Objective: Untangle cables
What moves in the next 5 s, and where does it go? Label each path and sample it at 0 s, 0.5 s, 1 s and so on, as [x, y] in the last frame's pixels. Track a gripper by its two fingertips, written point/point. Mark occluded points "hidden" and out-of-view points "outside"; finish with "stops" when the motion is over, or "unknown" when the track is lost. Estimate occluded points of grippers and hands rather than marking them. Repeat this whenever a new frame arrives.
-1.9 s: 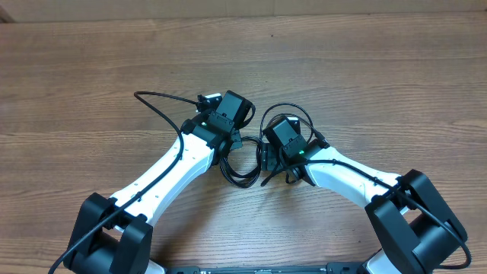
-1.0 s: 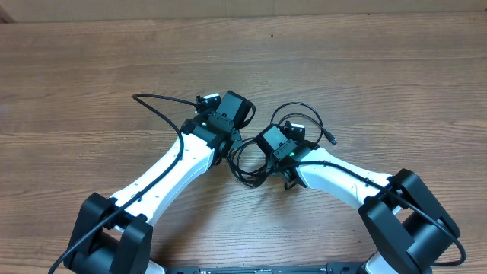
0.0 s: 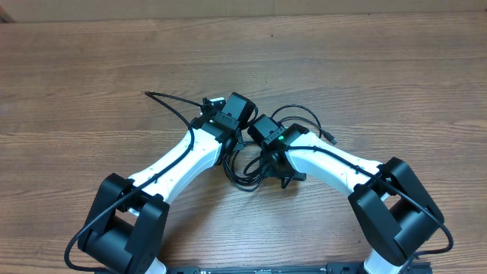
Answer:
robot's right gripper: [269, 171]/[293, 173] [273, 149]/[296, 157] [270, 157]/[293, 164] [271, 158]/[295, 164] [278, 155]/[302, 161] [278, 157]/[302, 161] [278, 161]/[302, 165] [276, 165]/[301, 168] [272, 158]/[297, 161] [275, 159]/[300, 162] [276, 160]/[301, 163]

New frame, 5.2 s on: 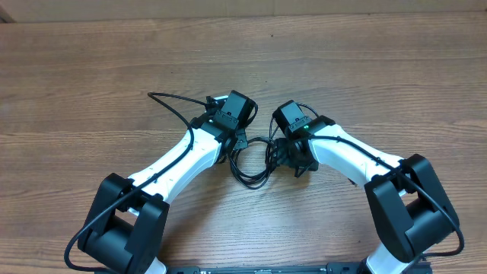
robot's right gripper: [278, 159]/[301, 163] [279, 160]/[301, 164] [279, 163]/[304, 168] [276, 156]/[301, 161] [275, 152]/[300, 157] [279, 157]/[304, 161] [281, 160]/[306, 163] [277, 158]/[302, 162] [274, 155]/[299, 158] [276, 156]/[297, 159] [276, 160]/[289, 161]

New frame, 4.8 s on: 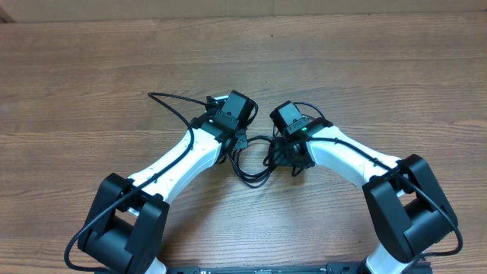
robot's left gripper: [225, 138]/[227, 138] [225, 138]/[227, 138] [220, 139]/[231, 137] [204, 131]/[237, 126] [230, 132]/[261, 136] [251, 133]/[281, 146] [240, 132]/[271, 141] [195, 116]/[228, 110] stops
robot's right gripper: [279, 158]/[293, 160] [278, 159]/[283, 160] [280, 158]/[280, 158] [287, 150]/[287, 150] [293, 140]/[293, 140] [314, 152]/[317, 153] [308, 131]/[324, 137] [286, 142]/[304, 138] [283, 146]/[299, 139] stops

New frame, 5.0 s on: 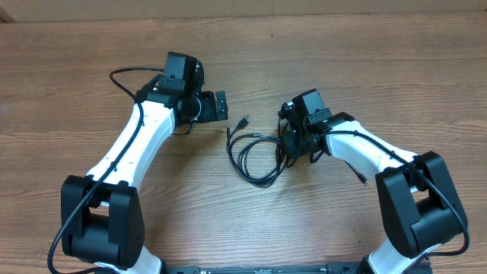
tangled black cables: [272, 152] [274, 149] [279, 138] [284, 131] [285, 131] [286, 132] [288, 133] [287, 137] [291, 135] [283, 145] [283, 145]
robot's left gripper: [193, 116]/[226, 109] [193, 116]/[226, 109] [193, 116]/[226, 109] [194, 117]/[227, 111] [216, 115]/[246, 116] [233, 114]/[262, 118] [237, 116]/[266, 127] [252, 117]/[275, 131] [236, 110]/[251, 116] [229, 106]/[243, 109] [253, 103]/[271, 114]
robot's right gripper: [283, 147]/[296, 141] [289, 142]/[294, 140] [289, 134]/[291, 133] [311, 122]/[311, 122] [286, 101]/[286, 101] [274, 107]/[274, 107] [272, 108]/[272, 108] [268, 113]/[268, 113] [295, 95]/[295, 95] [302, 102]/[302, 102] [301, 101]/[310, 101]

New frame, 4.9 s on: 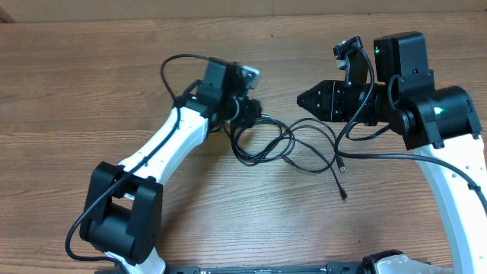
tangled black cables: [283, 145] [283, 145] [283, 145] [283, 145] [289, 145] [292, 142] [288, 132] [277, 126] [272, 122] stops
robot's left gripper: [245, 105]/[261, 111] [269, 92]/[278, 122] [270, 96]/[271, 124] [278, 107]/[276, 130] [288, 117]/[288, 119] [285, 115]/[285, 115] [270, 92]/[271, 92] [249, 89]/[249, 89] [229, 93]/[229, 93] [243, 95]/[259, 108] [239, 83]/[258, 101]
robot's right gripper: [301, 101]/[308, 101] [307, 105]/[321, 106] [308, 103]/[328, 105] [307, 100]/[328, 102] [307, 99]/[328, 101] [305, 99]/[330, 101] [307, 108]/[331, 111] [301, 127]/[327, 139] [295, 139]/[320, 152] [295, 136]/[319, 148] [295, 135]/[319, 148]

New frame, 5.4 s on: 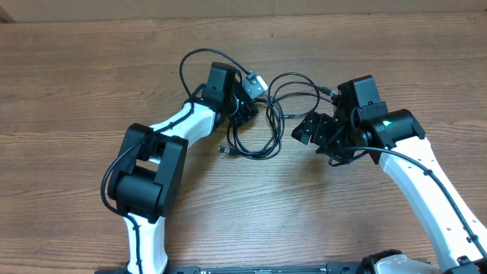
tangled black cables: [272, 121] [271, 120] [271, 118] [270, 117] [270, 116] [270, 116] [270, 114] [271, 109] [268, 119] [266, 136] [266, 140]
robot's left gripper: [241, 91]/[255, 110] [251, 98]/[251, 99] [250, 98]/[250, 98] [245, 91]/[245, 91] [237, 81]/[254, 98] [242, 83]/[257, 102] [245, 70]/[254, 88] [250, 80]/[250, 80] [240, 87]/[240, 87] [250, 109]/[250, 109] [258, 112]/[258, 112]
robot's right gripper: [295, 135]/[320, 148] [293, 134]/[323, 149] [292, 133]/[323, 149] [292, 133]/[324, 149] [292, 132]/[323, 149] [292, 131]/[323, 147] [291, 128]/[322, 144] [293, 129]/[320, 143] [297, 138]/[319, 150] [274, 156]/[301, 157] [273, 142]/[300, 139]

